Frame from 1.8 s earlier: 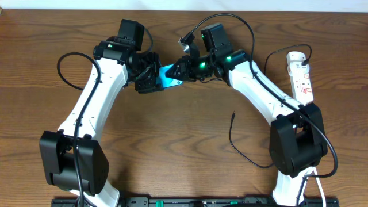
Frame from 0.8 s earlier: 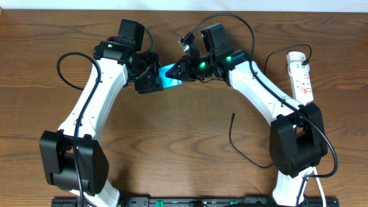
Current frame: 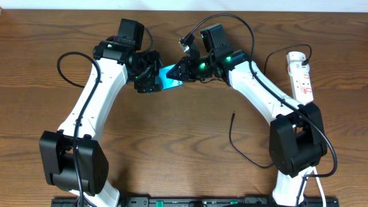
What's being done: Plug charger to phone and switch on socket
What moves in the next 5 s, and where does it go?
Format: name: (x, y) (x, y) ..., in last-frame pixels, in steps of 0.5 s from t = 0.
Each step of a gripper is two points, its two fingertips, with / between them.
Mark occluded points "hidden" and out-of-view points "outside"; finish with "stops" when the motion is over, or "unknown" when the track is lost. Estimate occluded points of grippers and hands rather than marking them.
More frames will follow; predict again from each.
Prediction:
blue-screen Galaxy phone: (166, 78) (172, 73) (177, 67) (174, 57) (168, 51) (169, 45) (167, 38) (164, 30) (163, 25) (158, 25) (154, 24)
robot's left gripper: (161, 87)/(161, 66) (151, 85)/(153, 59) (141, 71)/(150, 45) (139, 67)/(150, 45) (139, 61)/(150, 40) (139, 53)/(149, 32) (145, 41)/(154, 19) (153, 30)/(160, 7) (152, 28)/(158, 6) (151, 24)/(153, 8) (150, 20)/(151, 11)
robot's right gripper: (168, 75)/(168, 75) (170, 75)/(170, 75) (185, 65)/(185, 65) (180, 47)/(180, 47) (174, 53)/(174, 53) (179, 39)/(179, 39) (178, 31)/(178, 31) (171, 28)/(171, 28) (170, 24)/(170, 24) (164, 25)/(164, 25) (162, 26)/(162, 26)

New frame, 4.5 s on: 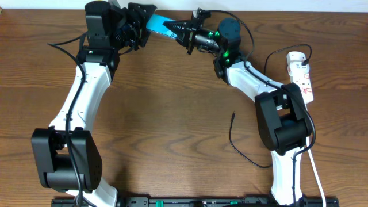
blue-screen Galaxy phone: (158, 25) (154, 24) (153, 23) (153, 21) (152, 21) (153, 21) (151, 21) (141, 32) (142, 47) (153, 62) (169, 74)
robot's left gripper: (151, 24)/(153, 8) (150, 20)/(151, 11) (150, 18)/(150, 14) (150, 17)/(150, 16) (150, 17)/(150, 16) (149, 17)/(149, 16) (146, 17)/(146, 16) (132, 33)/(132, 32) (134, 43)/(135, 42) (150, 60)/(151, 59) (170, 66)/(170, 66)
robot's right gripper: (164, 25)/(164, 25) (162, 26)/(162, 26) (163, 24)/(163, 24) (162, 24)/(162, 24) (162, 24)/(162, 24) (162, 15)/(160, 34) (167, 15)/(166, 38) (193, 33)/(197, 51) (219, 75)/(240, 88) (239, 81)/(267, 90) (225, 98)/(252, 104)

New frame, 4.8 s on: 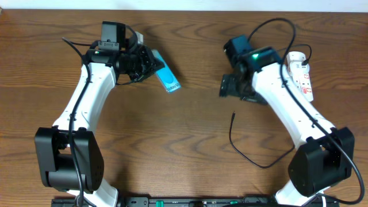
blue-screen Galaxy phone: (164, 71) (175, 77) (181, 78) (180, 70) (177, 65) stops
robot's left gripper: (163, 66)/(163, 65) (178, 72)/(179, 71) (182, 73)/(182, 72) (178, 61)/(178, 60) (175, 62)/(176, 61) (177, 57)/(177, 56) stops
robot's right gripper: (228, 94)/(257, 100) (220, 99)/(247, 105) (212, 99)/(239, 105) (206, 100)/(232, 106) (207, 100)/(234, 106) (208, 102)/(235, 106) (214, 111)/(241, 114) (217, 118)/(242, 125) (221, 116)/(238, 122) (223, 116)/(237, 121) (224, 115)/(237, 120)

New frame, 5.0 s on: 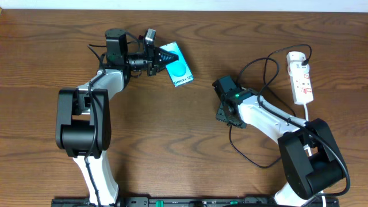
robot's right gripper: (224, 115)/(237, 120) (225, 115)/(236, 120) (225, 116)/(236, 120) (224, 119)/(235, 124) (225, 119)/(234, 123) (225, 118)/(234, 122) (226, 117)/(235, 121) (228, 118)/(234, 121) (230, 119)/(232, 120) (230, 119)/(230, 119) (229, 119)/(229, 119)

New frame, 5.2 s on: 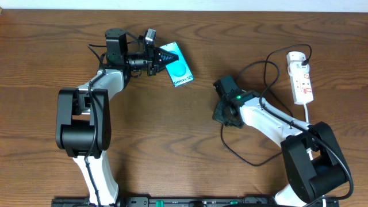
blue-screen Galaxy phone: (177, 64) (177, 64) (167, 62) (159, 57) (152, 50) (141, 44) (139, 42) (139, 43) (139, 44) (141, 46) (146, 47)
black charger cable: (283, 108) (269, 118) (265, 120) (259, 118) (251, 115) (245, 113) (243, 112) (242, 113) (241, 114) stops
robot's left gripper: (177, 57)/(177, 57) (177, 57)/(177, 57) (167, 54)/(167, 54) (160, 52)/(160, 52) (156, 41)/(156, 40) (139, 37)/(139, 36) (139, 33)/(138, 33) (138, 33)/(138, 32) (139, 36)/(139, 35) (144, 38)/(144, 38) (147, 39)/(147, 38)
robot's right gripper: (224, 118)/(224, 118) (195, 98)/(195, 98) (181, 104)/(181, 104) (172, 104)/(172, 104) (164, 90)/(164, 90) (162, 81)/(162, 81) (161, 81)/(161, 81) (161, 84)/(161, 84) (160, 83)/(160, 83) (158, 90)/(158, 90) (159, 90)/(159, 90)

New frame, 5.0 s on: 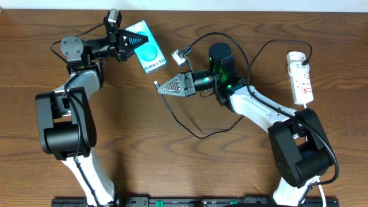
blue-screen Galaxy phone: (146, 47) (147, 47) (149, 47) (151, 48) (154, 49) stops
robot's left gripper: (147, 39)/(147, 38) (147, 39)/(147, 38) (159, 41)/(159, 41) stops
robot's right gripper: (159, 90)/(159, 90) (162, 88)/(162, 88) (163, 85)/(163, 85) (168, 82)/(168, 82) stops

